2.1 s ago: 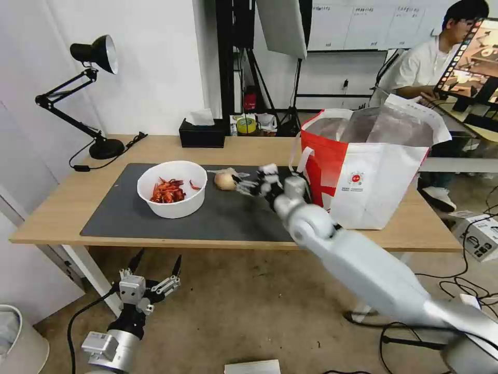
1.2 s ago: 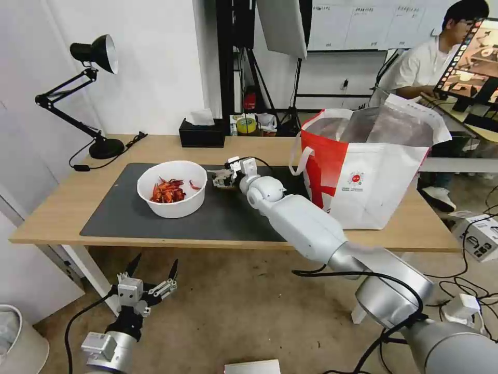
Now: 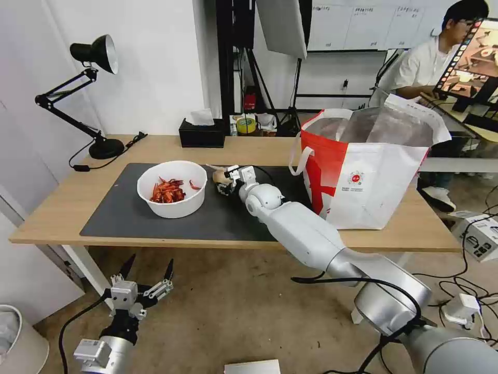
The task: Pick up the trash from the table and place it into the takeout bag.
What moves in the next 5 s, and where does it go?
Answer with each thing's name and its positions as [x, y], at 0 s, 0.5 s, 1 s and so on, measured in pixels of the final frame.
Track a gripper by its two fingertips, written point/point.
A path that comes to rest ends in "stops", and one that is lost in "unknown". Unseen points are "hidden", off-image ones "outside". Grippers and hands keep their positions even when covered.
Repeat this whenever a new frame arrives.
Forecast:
yellowish-brown onion: [222, 177] [240, 157] [270, 133] [343, 96] [368, 106] [370, 110] hidden hidden hidden hidden hidden
robot's left gripper: [133, 257]/[172, 261] [135, 255]/[174, 259] [139, 256]/[180, 261] [145, 253]/[186, 259] [146, 251]/[187, 257] [149, 253]/[190, 260] [151, 253]/[191, 260] [148, 251]/[189, 258] [143, 249]/[185, 255] stops
robot's right gripper: [232, 178]/[218, 183] [236, 176]/[233, 177] [262, 135]/[260, 136] [346, 98]/[344, 98] [368, 114]/[365, 114] [381, 111]/[356, 115] [389, 115]/[351, 121] [387, 113]/[349, 119] [343, 128]/[307, 139] [330, 190]/[297, 203] [336, 234]/[303, 243]

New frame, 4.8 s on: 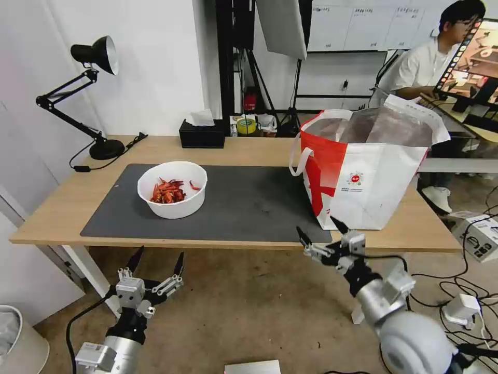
robot's left gripper: [141, 249]/[182, 254] [140, 249]/[182, 255] [141, 251]/[183, 256] [112, 209]/[154, 210] [113, 176]/[149, 176] [112, 187]/[143, 183] [124, 188]/[152, 182] [130, 189]/[157, 183] [133, 192]/[160, 187] [140, 189]/[155, 187] [147, 188]/[147, 188]
robot's right gripper: [332, 218]/[298, 228] [338, 240]/[304, 247] stops

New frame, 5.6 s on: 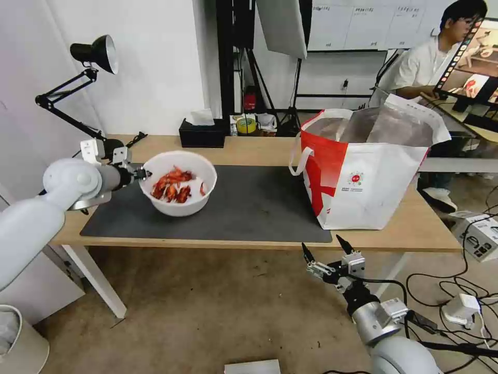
white bowl of crayfish shells: [178, 183] [217, 151] [257, 119] [293, 91] [318, 85] [332, 89] [341, 101] [349, 113] hidden hidden hidden
robot's left gripper: [153, 169]/[153, 169] [185, 146]/[185, 146] [216, 94]/[216, 94] [257, 75]/[258, 75] [276, 67]/[276, 67] [299, 72]/[300, 71] [305, 84]/[305, 84] [312, 96]/[312, 96] [315, 97]/[320, 97] [300, 94]/[326, 97] [245, 78]/[281, 81]

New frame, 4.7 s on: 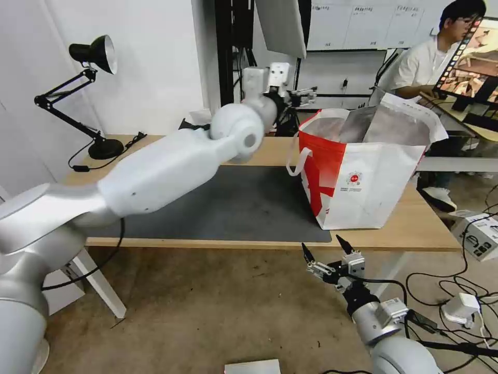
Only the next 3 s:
robot's left gripper: [283, 84]/[317, 87] [220, 93]/[255, 95] [161, 135]/[194, 137] [145, 174]/[181, 177] [116, 207]/[154, 207] [111, 230]/[149, 229] [112, 245]/[150, 243]

